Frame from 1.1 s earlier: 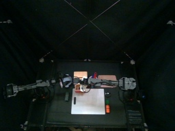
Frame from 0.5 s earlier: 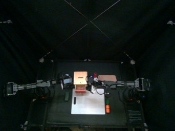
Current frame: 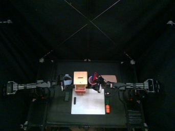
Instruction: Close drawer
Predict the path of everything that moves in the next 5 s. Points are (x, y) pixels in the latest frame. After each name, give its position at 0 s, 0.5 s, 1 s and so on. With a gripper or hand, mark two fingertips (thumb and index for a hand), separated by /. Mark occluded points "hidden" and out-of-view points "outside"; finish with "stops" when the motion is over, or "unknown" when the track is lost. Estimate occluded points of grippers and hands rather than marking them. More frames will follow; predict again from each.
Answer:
wooden drawer with red front: (80, 88) (80, 88) (80, 88) (80, 88) (80, 88) (80, 88) (80, 88) (80, 85) (80, 84) stops
hand on the left: outside outside outside (60, 130)/(61, 126) (61, 129)/(64, 123) (62, 130)/(66, 124) (62, 130)/(66, 124) (62, 129)/(67, 123) (63, 130)/(68, 125) stops
robot's left gripper: (72, 80)/(73, 86) (72, 73)/(74, 79) (77, 70)/(80, 74) (80, 67)/(81, 70) (83, 69)/(84, 72) (83, 70)/(84, 72) (83, 69)/(84, 72) (84, 68)/(84, 71) (85, 69)/(85, 72) stops
robot's right gripper: (91, 87)/(92, 82) (90, 89)/(90, 84) (87, 95)/(87, 92) (84, 99)/(84, 98) (81, 100)/(81, 100) (79, 96)/(79, 96) (79, 92)/(79, 92) (77, 89)/(77, 89) (76, 90)/(76, 90) stops

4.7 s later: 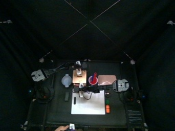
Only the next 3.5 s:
hand on the left: (64, 130)/(69, 126) (63, 130)/(68, 124) (63, 129)/(67, 124) (62, 129)/(67, 123) (62, 129)/(67, 122) (61, 128)/(67, 121) stops
robot's right gripper: (75, 89)/(75, 89) (74, 91)/(74, 91) (75, 97)/(75, 97) (77, 93)/(77, 93) (77, 92)/(77, 91) (79, 96)/(79, 95) (80, 93)/(80, 92) (79, 89)/(79, 88)

